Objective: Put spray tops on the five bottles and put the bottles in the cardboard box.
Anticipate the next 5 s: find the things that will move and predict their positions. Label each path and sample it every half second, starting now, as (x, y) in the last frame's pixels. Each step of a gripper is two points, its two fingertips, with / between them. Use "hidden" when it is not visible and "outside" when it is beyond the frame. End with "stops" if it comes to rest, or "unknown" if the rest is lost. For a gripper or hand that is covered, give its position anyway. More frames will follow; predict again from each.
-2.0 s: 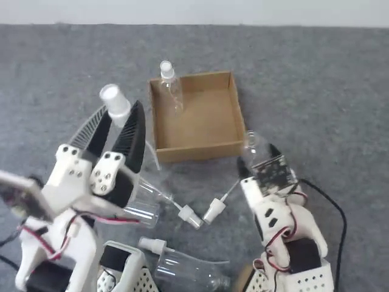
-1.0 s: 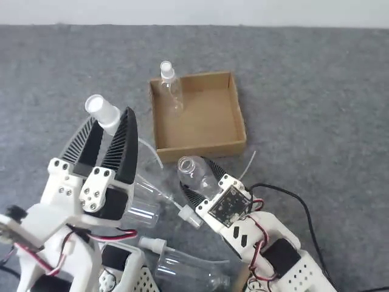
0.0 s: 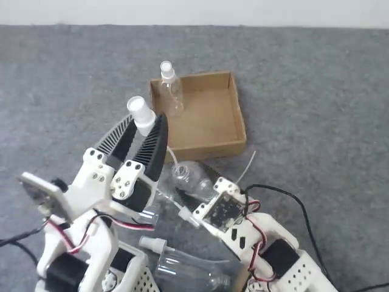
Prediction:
white spray top with tube: (148, 126) (171, 137) (182, 142) (185, 144) (187, 148) (189, 153) (190, 156) (191, 157) (191, 158) (193, 158) (195, 158)
clear plastic bottle: (195, 181) (201, 178) (201, 178) (202, 178) (204, 176) (207, 173) (208, 172) (208, 172) (208, 173) (210, 172) (212, 171)
left gripper: (136, 113)/(164, 113) (159, 120)/(185, 125) (174, 125)/(198, 131) (177, 126)/(200, 133) (179, 127)/(199, 133) (182, 128)/(199, 134) (183, 128)/(202, 135) (175, 127)/(198, 134) (161, 126)/(183, 131) (164, 130)/(185, 135) (178, 137)/(196, 144)
right gripper: (175, 187)/(197, 162) (180, 182)/(201, 157) (181, 183)/(201, 157) (181, 183)/(201, 156) (184, 180)/(204, 154) (187, 177)/(208, 153) (189, 176)/(210, 151) (189, 175)/(210, 151) (188, 175)/(210, 151) (189, 175)/(211, 151) (192, 176)/(212, 150)

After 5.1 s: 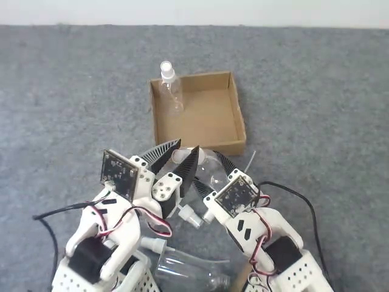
white spray top with tube: (195, 158) (195, 158) (195, 158) (194, 159) (193, 161) (195, 164) (192, 164) (194, 162) (198, 160) (205, 165) (211, 169)
left gripper: (181, 139)/(199, 145) (181, 139)/(199, 145) (181, 139)/(199, 146) (181, 139)/(199, 146) (182, 140)/(199, 148) (188, 146)/(209, 158) (170, 138)/(193, 149) (131, 124)/(156, 124) (149, 130)/(172, 131) (164, 135)/(187, 140) (180, 140)/(202, 149)

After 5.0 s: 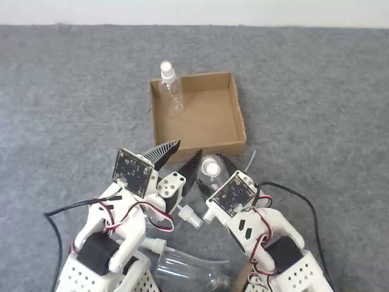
white spray top with tube: (211, 169) (214, 172) (215, 173) (214, 169) (216, 168) (219, 165) (227, 161) (215, 138) (203, 115) (184, 98) (173, 97)
clear plastic bottle: (213, 173) (214, 173) (216, 172) (218, 171) (219, 171) (220, 171) (225, 160) (214, 141) (203, 122) (186, 109) (176, 109)
left gripper: (180, 140)/(202, 149) (184, 143)/(205, 153) (183, 143)/(205, 153) (164, 134)/(188, 142) (112, 139)/(136, 137) (88, 148)/(108, 142) stops
right gripper: (196, 178)/(216, 154) (197, 179)/(216, 154) (198, 178)/(217, 154) (201, 172)/(221, 153) (202, 170)/(222, 153) (202, 170)/(224, 154) (204, 156)/(227, 139) (193, 137)/(218, 120) (183, 119)/(209, 101) (167, 107)/(194, 88) (159, 108)/(185, 92)

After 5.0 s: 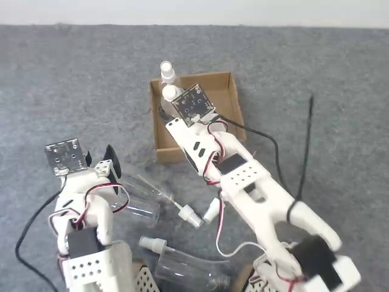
white spray top with tube: (173, 97) (170, 99) (166, 100) (164, 100) (165, 95) (165, 96) (173, 91) stops
left gripper: (88, 150)/(109, 144) (88, 150)/(109, 144) (88, 150)/(109, 144) (88, 150)/(109, 144) (88, 150)/(109, 144) (88, 150)/(109, 144) (88, 150)/(109, 144) (88, 150)/(109, 144) (89, 150)/(109, 144) (85, 150)/(105, 143) (76, 149)/(96, 141)
right gripper: (159, 108)/(185, 92) (156, 108)/(182, 96) (156, 111)/(181, 99) (156, 113)/(181, 100) (157, 113)/(182, 99) (157, 111)/(185, 99) (165, 114)/(196, 103) (171, 115)/(203, 104) (178, 116)/(211, 105) (181, 131)/(214, 119) (180, 166)/(211, 151)

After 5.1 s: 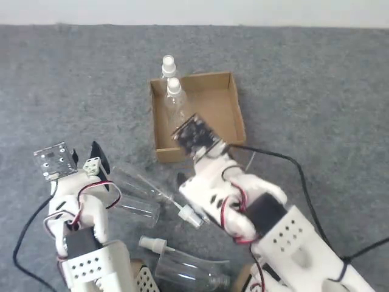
clear plastic bottle: (191, 274) (191, 274) (191, 274) (191, 274) hidden hidden hidden hidden (210, 226) (214, 207) (229, 190)
white spray top with tube: (167, 249) (167, 249) (167, 249) (167, 249) (167, 248) (167, 239) (168, 234) (168, 229) (168, 223) stops
white spray top with tube: (181, 209) (181, 209) (181, 209) (181, 209) (181, 209) (181, 209) (181, 208) (182, 203) (184, 192) (187, 187) (187, 186)
white spray top with tube: (223, 199) (223, 199) (223, 199) (223, 199) (223, 199) (223, 199) (223, 199) (224, 193) (226, 180) (228, 174) (229, 173)
clear plastic bottle: (141, 184) (141, 184) (141, 184) (141, 184) (141, 184) (141, 184) (141, 184) (142, 182) (144, 176) (146, 173) (146, 172)
left gripper: (74, 148)/(94, 141) (70, 149)/(90, 141) (66, 149)/(86, 140) (63, 149)/(83, 140) stops
right gripper: (179, 173)/(210, 157) (178, 209)/(203, 182) (177, 245)/(196, 206) (175, 275)/(189, 229) (171, 286)/(181, 242) (177, 276)/(187, 236) (182, 263)/(193, 230) (190, 246)/(206, 222) (196, 231)/(219, 218) (201, 199)/(227, 199) (221, 175)/(245, 186)

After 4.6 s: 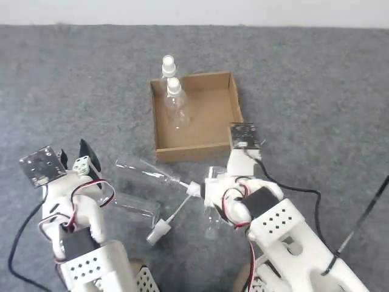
clear plastic bottle: (215, 202) (232, 187) (247, 181) (255, 180) (261, 179) (264, 178) stops
right gripper: (202, 192)/(229, 195) (226, 171)/(249, 184) (245, 165)/(260, 190) (256, 165)/(265, 191) (264, 165)/(268, 191) (265, 165)/(270, 191) (267, 165)/(271, 191) (270, 163)/(286, 191) (268, 167)/(296, 187) (269, 167)/(305, 182) (273, 170)/(314, 170)

